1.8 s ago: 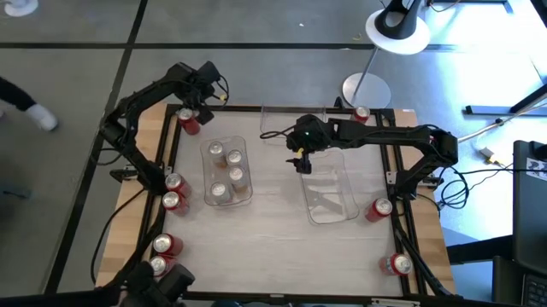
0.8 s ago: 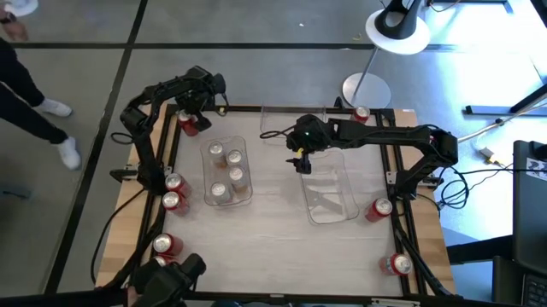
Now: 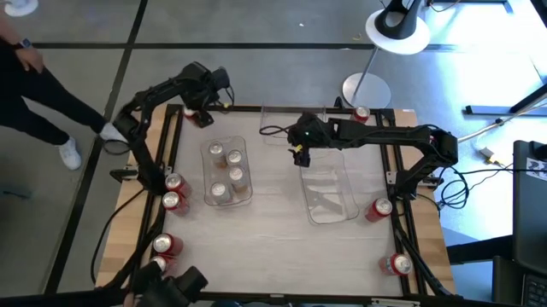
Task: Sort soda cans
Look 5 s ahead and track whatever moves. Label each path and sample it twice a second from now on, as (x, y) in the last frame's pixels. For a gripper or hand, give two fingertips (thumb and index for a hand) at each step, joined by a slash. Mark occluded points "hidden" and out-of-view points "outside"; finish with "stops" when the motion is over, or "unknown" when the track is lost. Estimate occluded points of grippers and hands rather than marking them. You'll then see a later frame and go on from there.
red soda can: (191, 112) (220, 101) (237, 108) (254, 114) (270, 116) (278, 115) (278, 119) stops
operator's left hand: (138, 302)/(130, 293) outside outside outside outside (238, 299)/(234, 288) (242, 291)/(238, 276) (242, 290)/(238, 275) (242, 290)/(238, 275) (243, 290)/(239, 279) (239, 284)/(231, 274)
passer-by's left hand: (43, 63)/(40, 72) (80, 72)/(78, 83) (69, 84)/(66, 93) (57, 95)/(53, 103) (50, 101)/(46, 109) outside outside outside outside outside outside
robot's left gripper: (186, 106)/(194, 119) (204, 94)/(213, 109) (238, 106)/(243, 122) (253, 106)/(257, 123) (268, 100)/(273, 116) (274, 100)/(281, 114) (273, 106)/(281, 118) stops
robot's right gripper: (289, 149)/(293, 130) (282, 137)/(289, 118) (267, 136)/(272, 120) (271, 126)/(272, 124) (289, 120)/(289, 119) (307, 130)/(308, 129) (308, 132)/(308, 131) (308, 131)/(308, 131) (307, 133)/(311, 124) (331, 116)/(340, 103) (353, 108)/(366, 101)

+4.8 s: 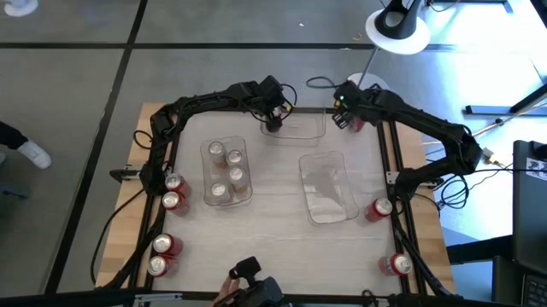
red soda can: (359, 119) (359, 119) (359, 119) (359, 119) (359, 119) (359, 119) (358, 119) (350, 107) (331, 100) (309, 112) (310, 117)
operator's left hand: (239, 286)/(232, 275) (237, 281)/(229, 273) (237, 281)/(228, 273) (237, 282)/(228, 274) (237, 282)/(227, 275) (237, 283)/(227, 275) (237, 285)/(229, 276) (232, 290)/(224, 280) (218, 296)/(209, 286) (203, 302)/(197, 292) (203, 301)/(198, 290)
passer-by's left hand: outside outside outside outside outside outside outside outside (46, 16)/(43, 24) (62, 28)/(58, 36) outside
robot's left gripper: (270, 104)/(278, 120) (271, 104)/(279, 121) (271, 104)/(279, 121) (270, 105)/(277, 122) (270, 105)/(277, 122) (270, 105)/(277, 122) (269, 106)/(276, 123) (268, 100)/(275, 118) (256, 87)/(265, 106) (248, 90)/(259, 108) (249, 91)/(259, 109)
robot's right gripper: (348, 107)/(360, 99) (362, 104)/(376, 98) (364, 104)/(377, 97) (357, 111)/(371, 101) (356, 109)/(373, 97) (356, 114)/(373, 104) (352, 120)/(368, 112) (354, 109)/(367, 102) (318, 103)/(328, 94) (310, 116)/(317, 105) (310, 123)/(320, 109)

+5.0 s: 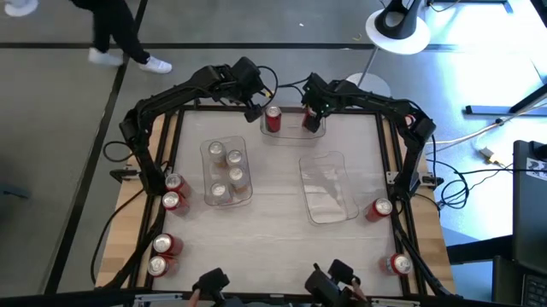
red soda can: (378, 210) (378, 210) (378, 210) (378, 210) hidden hidden hidden hidden (341, 155) (316, 144) (304, 142)
passer-by's left hand: outside (147, 21)/(144, 29) (180, 11)/(177, 18) (188, 32)/(184, 40) (230, 52)/(226, 61) (283, 71)/(277, 79) (336, 89)/(328, 97) (359, 97)/(351, 103) (376, 101)/(367, 106) (421, 109)/(411, 112) (471, 134)/(462, 139)
passer-by's right hand: outside outside outside outside outside outside (412, 49)/(417, 55) (434, 65)/(439, 72) (462, 85)/(466, 93) outside outside
robot's left gripper: (249, 91)/(259, 109) (248, 94)/(258, 112) (260, 108)/(268, 126) (270, 125)/(273, 145) (272, 136)/(276, 157) (272, 142)/(274, 164) (271, 141)/(273, 163) (267, 134)/(269, 156) (267, 124)/(270, 146) (276, 120)/(277, 133) (287, 138)/(287, 140)
robot's right gripper: (310, 122)/(319, 109) (322, 117)/(335, 102) (344, 154)/(360, 138) (367, 193)/(386, 182) (371, 207)/(389, 195) (371, 215)/(387, 204) (376, 206)/(389, 196) (364, 179)/(376, 170) (343, 161)/(355, 150) (317, 150)/(326, 136) (304, 151)/(312, 136)

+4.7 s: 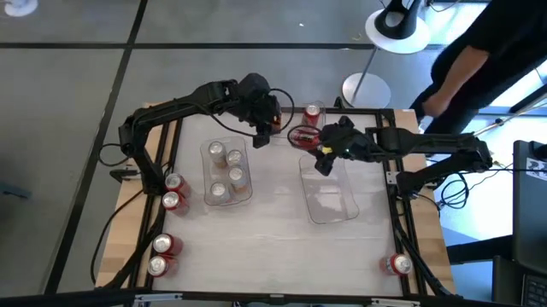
red soda can: (306, 139) (303, 144) (309, 132) (313, 123) (311, 126) stops
passer-by's left hand: (438, 113)/(428, 115) (492, 148)/(485, 154) outside outside outside outside outside outside outside outside outside
robot's left gripper: (279, 125)/(279, 132) (289, 143)/(289, 143) (289, 139)/(289, 139) (268, 129)/(268, 129) (267, 131)/(267, 131) (267, 131)/(267, 131) (264, 138)/(264, 149) (228, 178)/(230, 195) (196, 211)/(206, 225) (160, 235)/(175, 245) (151, 235)/(167, 247)
robot's right gripper: (310, 149)/(319, 135) (303, 150)/(310, 135) (302, 134)/(311, 120) (307, 124)/(317, 112) (303, 131)/(313, 121) (301, 125)/(314, 111) (300, 152)/(307, 132) (306, 195)/(310, 172) (309, 213)/(311, 188) (311, 221)/(311, 196) (311, 222)/(311, 197)

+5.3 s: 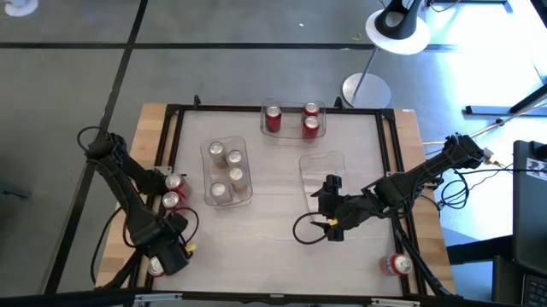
red soda can: hidden hidden hidden hidden hidden hidden (251, 199) (270, 166) (275, 146) (279, 129) (277, 125)
robot's left gripper: (158, 242)/(175, 255) (155, 233)/(172, 246) (157, 234)/(174, 248) (158, 236)/(173, 250) (166, 235)/(177, 249) (204, 224)/(212, 239) (243, 183)/(249, 198) (262, 152)/(265, 168) (277, 135)/(278, 152) (278, 112)/(284, 127) (276, 110)/(284, 122)
robot's right gripper: (311, 222)/(311, 197) (311, 221)/(311, 196) (310, 221)/(311, 196) (310, 221)/(311, 196) (312, 222)/(312, 197) (318, 219)/(319, 195) (317, 191)/(318, 172) (291, 164)/(291, 163) (284, 162)/(285, 162) (311, 146)/(311, 145) (316, 148)/(317, 148)

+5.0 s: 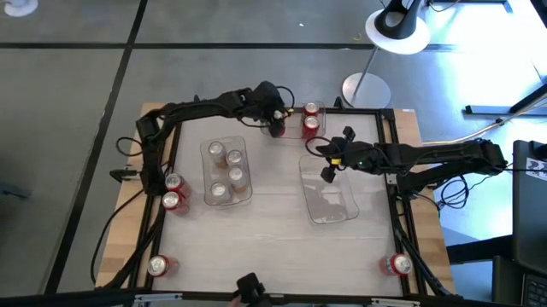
red soda can: (395, 264) (395, 264) (395, 264) (395, 264) (395, 264) (395, 264) (395, 264) (394, 266) (378, 263) (327, 193) (329, 176)
robot's left gripper: (276, 110)/(284, 122) (275, 118)/(283, 132) (275, 113)/(282, 128) (273, 115)/(279, 133) (275, 158)/(276, 179) (276, 186)/(277, 207) (275, 192)/(277, 213) (275, 193)/(276, 213) (275, 192)/(275, 213) (260, 174)/(262, 194) (251, 168)/(253, 189)
robot's right gripper: (316, 148)/(317, 148) (316, 148)/(317, 148) (315, 152)/(316, 150) (323, 175)/(327, 159) (365, 239)/(373, 224) (398, 265)/(406, 247) (398, 274)/(405, 254) (396, 277)/(402, 259) (383, 270)/(386, 252) (335, 204)/(340, 188) (334, 176)/(341, 163)

